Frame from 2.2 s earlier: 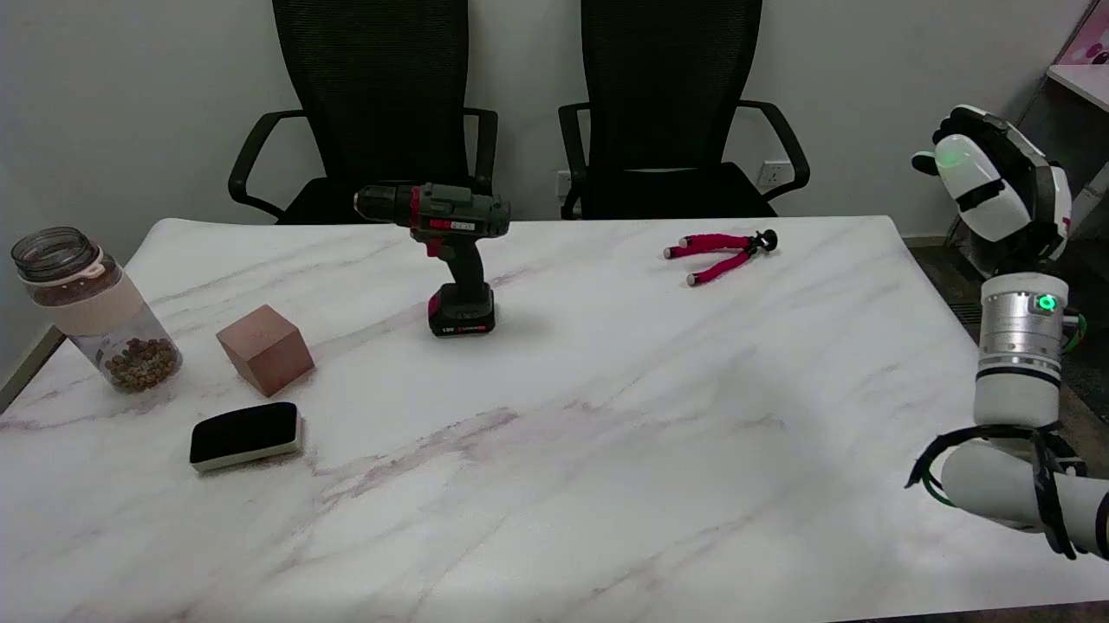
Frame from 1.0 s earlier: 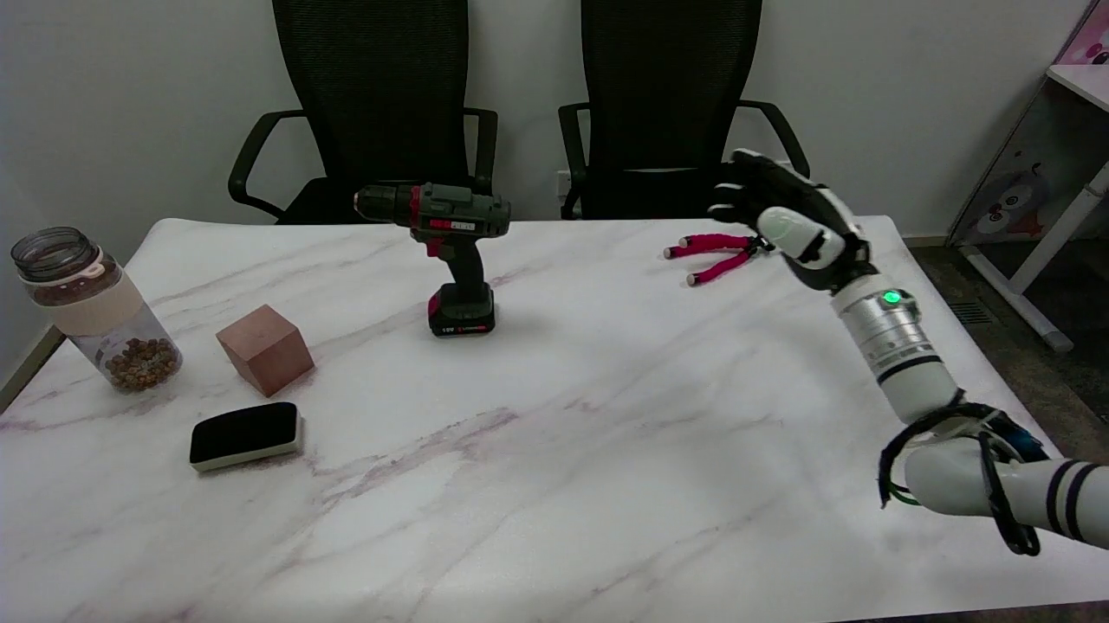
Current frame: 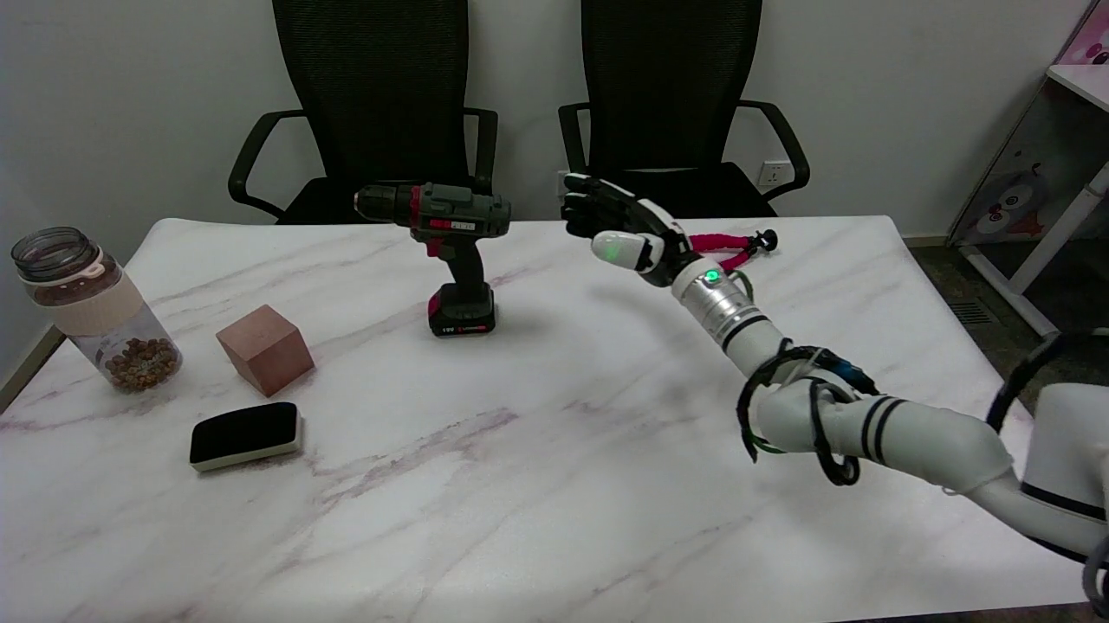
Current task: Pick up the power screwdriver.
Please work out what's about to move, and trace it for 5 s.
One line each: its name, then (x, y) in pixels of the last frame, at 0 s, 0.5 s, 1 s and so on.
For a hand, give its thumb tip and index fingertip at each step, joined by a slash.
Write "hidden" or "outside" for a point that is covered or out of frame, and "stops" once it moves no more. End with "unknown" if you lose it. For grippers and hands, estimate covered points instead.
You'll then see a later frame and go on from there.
white and black robot hand: (593, 246)/(563, 176) (537, 253)/(520, 189) (503, 261)/(496, 200) (468, 270)/(473, 211) (437, 276)/(451, 220) (421, 272)/(440, 219) (412, 267)/(434, 219) (413, 268)/(433, 223) (421, 278)/(432, 235) (428, 279)/(433, 243) (431, 273)/(434, 240)

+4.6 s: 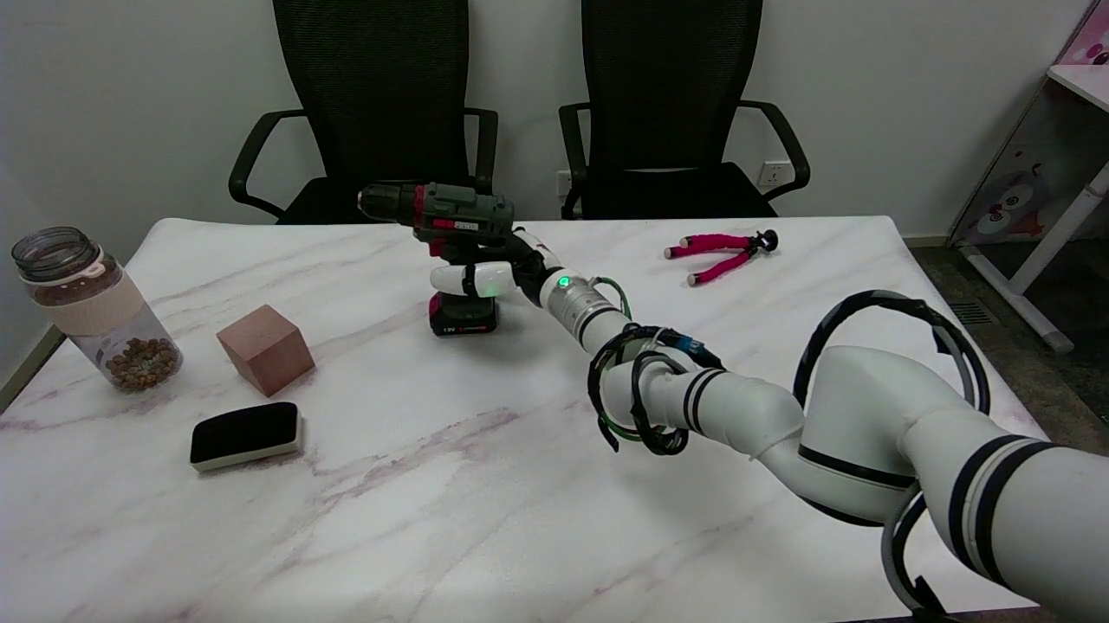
green and black cordless power screwdriver: (449, 251) (448, 251) (447, 251) (446, 251) (444, 251) (443, 253) (440, 258) (437, 264) (445, 263) (454, 234) (468, 199)
white and black robot hand: (430, 279)/(433, 244) (431, 272)/(434, 239) (430, 266)/(435, 232) (425, 259)/(436, 223) (421, 259)/(432, 226) (417, 265)/(422, 238) (417, 271)/(416, 250) (416, 277)/(410, 262) (421, 277)/(414, 263) (424, 250)/(417, 236) (432, 216)/(424, 205)

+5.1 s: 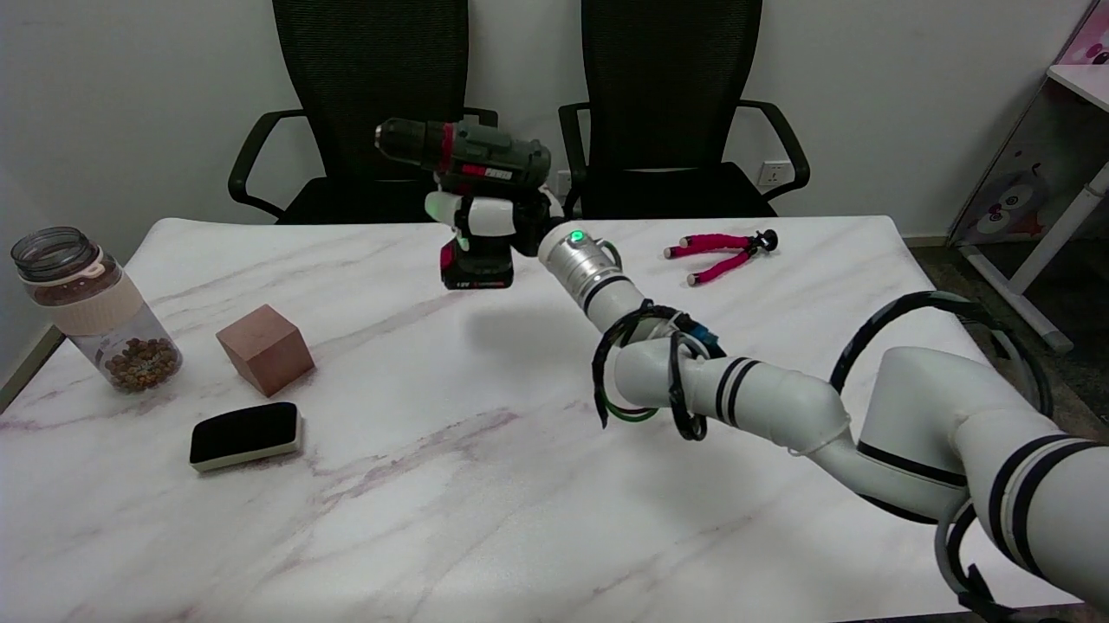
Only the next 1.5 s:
green and black cordless power screwdriver: (473, 192) (552, 151) (641, 120) (711, 109)
white and black robot hand: (437, 209)/(428, 199) (511, 165)/(504, 151) (593, 130)/(587, 114) (657, 117)/(653, 101)

